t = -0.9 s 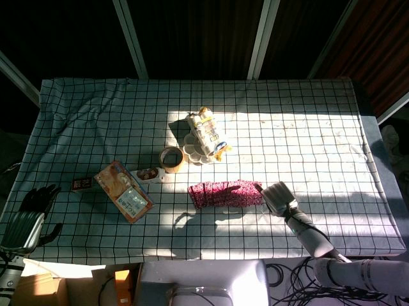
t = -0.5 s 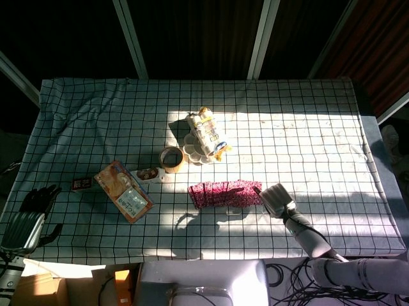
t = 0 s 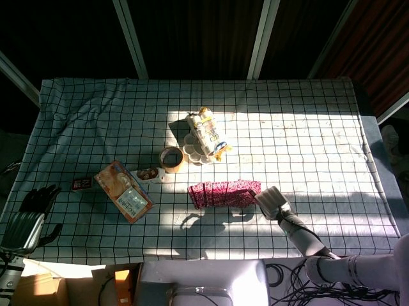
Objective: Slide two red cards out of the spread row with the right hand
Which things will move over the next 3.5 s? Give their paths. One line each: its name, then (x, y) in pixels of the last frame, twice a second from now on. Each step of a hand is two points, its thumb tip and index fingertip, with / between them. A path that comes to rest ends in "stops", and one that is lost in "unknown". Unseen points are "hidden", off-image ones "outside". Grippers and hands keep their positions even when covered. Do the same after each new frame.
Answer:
red patterned card: (253, 193) (262, 196) (274, 206) (277, 214) stops
red patterned card: (252, 193) (252, 193) (252, 193) (252, 193) (253, 193) (258, 190) (273, 185) (281, 183)
right robot hand: (261, 207)/(249, 191) (271, 212)/(260, 197) (280, 220)/(267, 205) (275, 217)/(261, 201) (265, 208)/(253, 192) (272, 205)/(261, 189) (287, 201)/(277, 184) (301, 198)/(292, 174)

